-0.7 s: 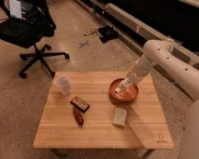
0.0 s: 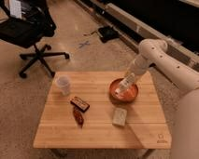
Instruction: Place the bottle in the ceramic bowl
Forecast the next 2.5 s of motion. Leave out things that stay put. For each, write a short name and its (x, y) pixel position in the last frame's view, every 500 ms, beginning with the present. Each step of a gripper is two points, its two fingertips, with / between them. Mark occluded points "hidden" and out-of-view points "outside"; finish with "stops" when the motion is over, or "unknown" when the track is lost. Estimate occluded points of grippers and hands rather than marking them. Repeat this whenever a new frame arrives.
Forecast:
clear plastic bottle with white cap: (126, 82) (127, 83) (126, 85) (127, 85) stops
robot's right gripper: (129, 81)/(125, 78) (129, 82)/(126, 79) (129, 82)/(125, 80) (130, 84)/(122, 80) (132, 85)/(121, 80) (133, 85)/(120, 80)

